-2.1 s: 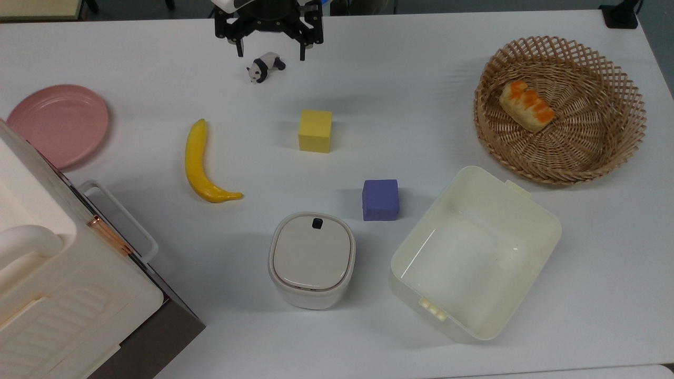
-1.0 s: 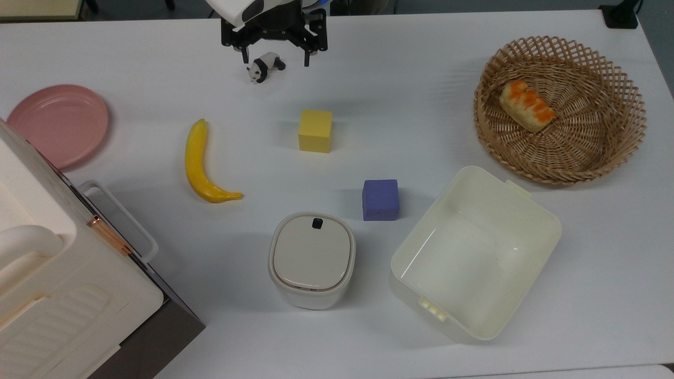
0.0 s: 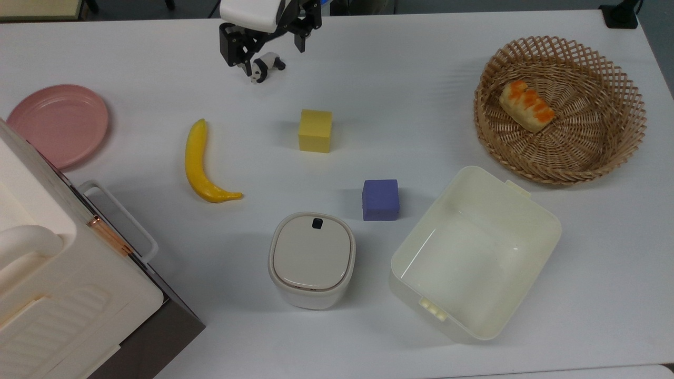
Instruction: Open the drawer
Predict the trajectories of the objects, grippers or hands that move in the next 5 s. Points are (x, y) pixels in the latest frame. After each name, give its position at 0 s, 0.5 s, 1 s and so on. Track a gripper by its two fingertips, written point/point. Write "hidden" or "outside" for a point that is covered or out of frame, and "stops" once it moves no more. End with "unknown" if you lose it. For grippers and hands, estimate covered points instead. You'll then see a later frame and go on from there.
gripper: (249, 71)/(298, 51) (242, 99)/(289, 76) (195, 145)/(245, 128) (167, 167)/(219, 153) (136, 204)/(185, 195) (106, 216)/(151, 211) (113, 218)/(136, 215) (114, 218)/(128, 216) (114, 218)/(126, 216) (116, 215)/(127, 214) (129, 202)/(139, 201)

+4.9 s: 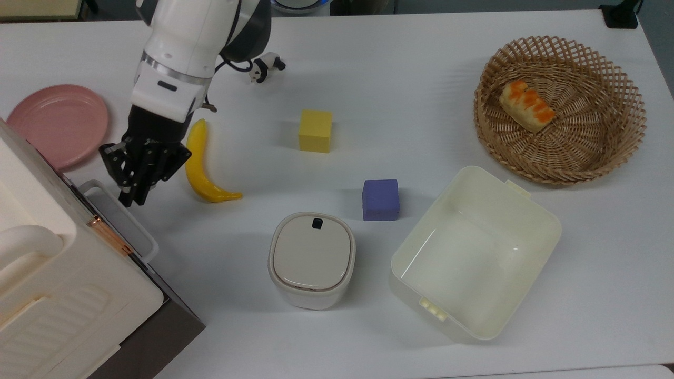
wooden drawer with white handle: (73, 260) (73, 260) (73, 260) (73, 260) (73, 260) (73, 260) (73, 260) (80, 253) (95, 240) (116, 223) (128, 213)
gripper: (124, 204)/(135, 203) (130, 200)/(141, 199) (116, 199)/(147, 196) (118, 214)/(148, 210) (109, 221)/(132, 217) (117, 223)/(127, 221) (117, 222)/(126, 221) (125, 214)/(134, 213) (143, 202)/(152, 200) (162, 185)/(170, 184) (176, 172)/(184, 170)

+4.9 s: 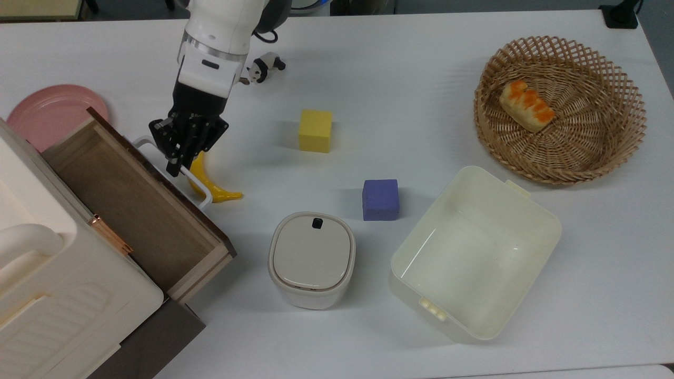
wooden drawer with white handle: (125, 215) (137, 205) (143, 201) stops
gripper: (172, 176)/(180, 175) (186, 167)/(194, 165) (191, 164)/(199, 162) (189, 160)/(210, 157) (189, 157)/(223, 154) (187, 156)/(224, 154) (194, 144)/(247, 150) (232, 113)/(288, 123) (261, 92)/(316, 98) (254, 71)/(311, 71) (241, 71)/(298, 73)

